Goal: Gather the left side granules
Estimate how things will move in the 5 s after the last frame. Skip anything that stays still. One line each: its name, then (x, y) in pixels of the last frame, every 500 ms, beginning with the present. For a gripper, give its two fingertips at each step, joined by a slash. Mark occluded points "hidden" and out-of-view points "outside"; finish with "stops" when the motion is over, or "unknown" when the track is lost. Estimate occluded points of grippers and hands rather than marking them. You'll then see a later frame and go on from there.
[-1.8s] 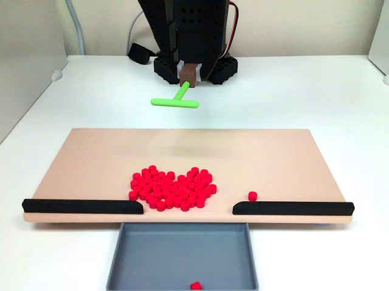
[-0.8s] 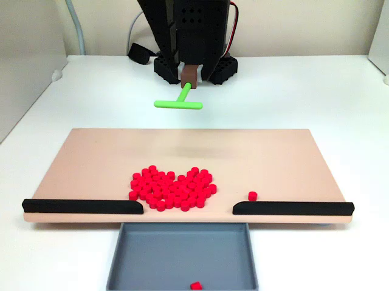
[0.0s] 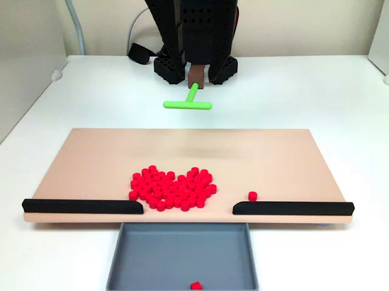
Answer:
green T-shaped pusher with brown handle: (192, 92) (206, 92) (225, 92) (245, 102) (263, 114) (280, 121) (296, 135) (298, 150) (300, 158) (303, 166) (300, 171)
gripper: (206, 79)/(195, 77) (220, 79)/(208, 77) (238, 78)/(227, 77) (263, 89)/(252, 86) (286, 114)/(277, 108) (311, 120)/(306, 114) (326, 138)/(321, 131) (332, 152)/(327, 145) (339, 168)/(334, 162) (336, 170)/(332, 163) (331, 175)/(327, 168)

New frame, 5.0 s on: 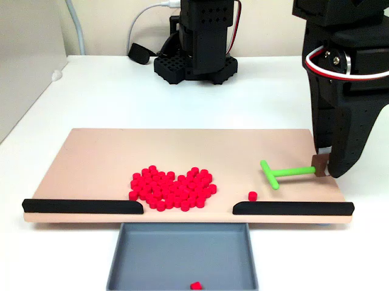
green T-shaped pusher with brown handle: (300, 171) (297, 176) (295, 181) (292, 184) (290, 185) (286, 185) (278, 184) (269, 185) (259, 186) (250, 187) (246, 188)
single red granule: (252, 196) (252, 196) (252, 196) (252, 196) (252, 196) (250, 196) (241, 196) (231, 195) (219, 196) (208, 196) (203, 196)
gripper: (331, 175)/(327, 168) (334, 184)/(330, 176) (326, 190)/(322, 182) (320, 195)/(317, 188) (312, 199)/(309, 191) (305, 201)/(303, 193) (297, 201)/(296, 195) (283, 203)/(282, 196) (269, 205)/(269, 198) (262, 206)/(262, 199) (255, 207)/(255, 200)

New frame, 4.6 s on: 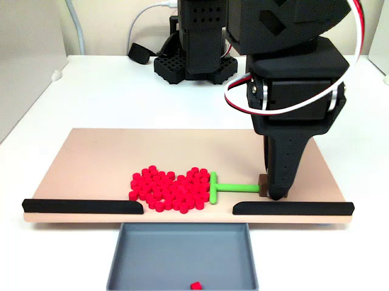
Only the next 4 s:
green T-shaped pusher with brown handle: (248, 187) (245, 188) (277, 172) (260, 87) (234, 45) (203, 62) (193, 69) (191, 75) (190, 79)
gripper: (259, 206)/(260, 199) (255, 207)/(255, 200) (303, 185)/(301, 178) (331, 74)/(324, 71) (239, 35)/(230, 35) (208, 53)/(198, 53) (199, 58)/(189, 58) (201, 65)/(192, 64) (201, 68)/(192, 67)

